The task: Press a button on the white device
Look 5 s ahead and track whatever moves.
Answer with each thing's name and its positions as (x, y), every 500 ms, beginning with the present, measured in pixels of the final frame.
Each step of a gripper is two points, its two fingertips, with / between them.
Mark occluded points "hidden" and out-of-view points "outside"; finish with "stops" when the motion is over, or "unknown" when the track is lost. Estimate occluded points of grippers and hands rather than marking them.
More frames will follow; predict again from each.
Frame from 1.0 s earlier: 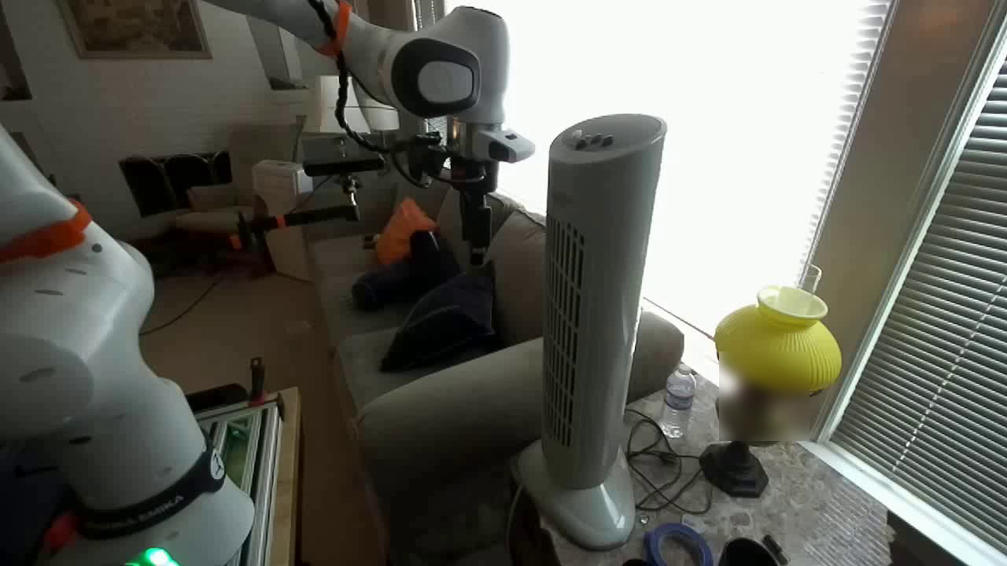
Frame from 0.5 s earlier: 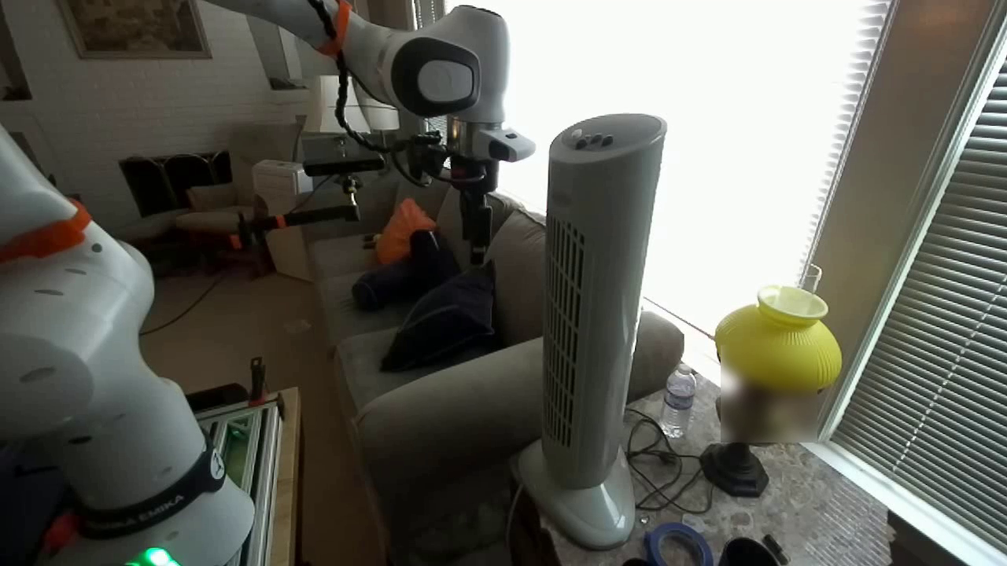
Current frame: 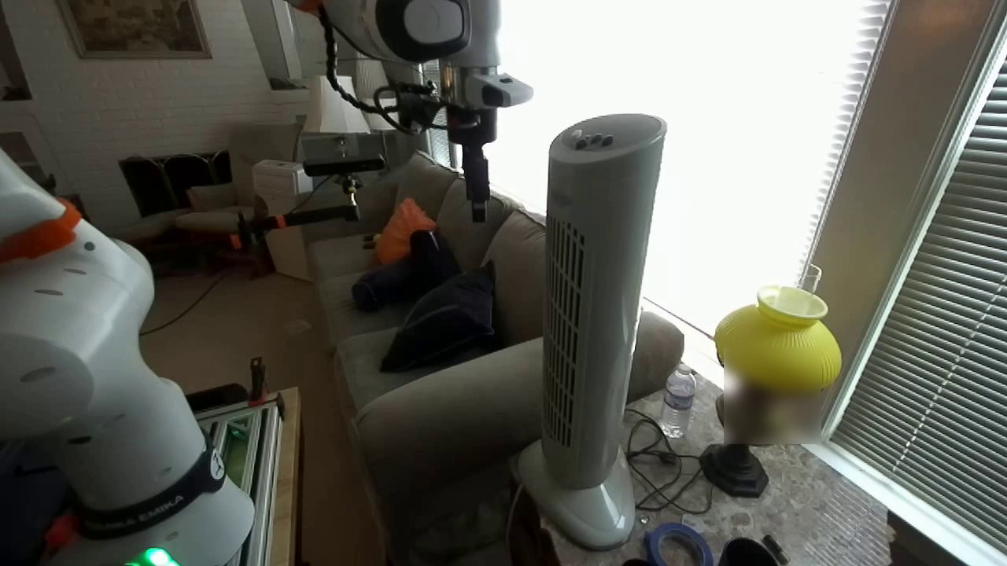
gripper: (480, 222)/(473, 202) (460, 148)/(465, 134) (460, 97)/(465, 91) (527, 12)/(523, 23) outside outside (599, 6)/(566, 15) (589, 45)/(582, 46) (584, 75)/(583, 75) (592, 87)/(592, 87) (597, 99)/(596, 99)

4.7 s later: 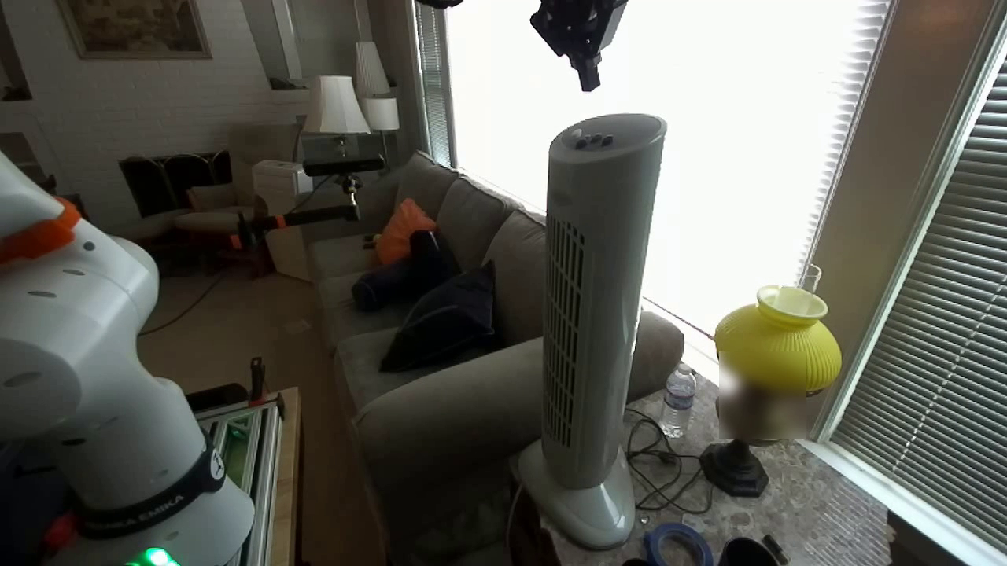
gripper: (593, 90)/(592, 90) (599, 103)/(599, 103) (604, 113)/(603, 113) (600, 117)/(600, 117) (598, 125)/(598, 125) (596, 135)/(596, 135) (597, 137)/(596, 137) (589, 139)/(589, 139) (587, 138)/(586, 138) (580, 99)/(566, 100) (554, 75)/(524, 80)

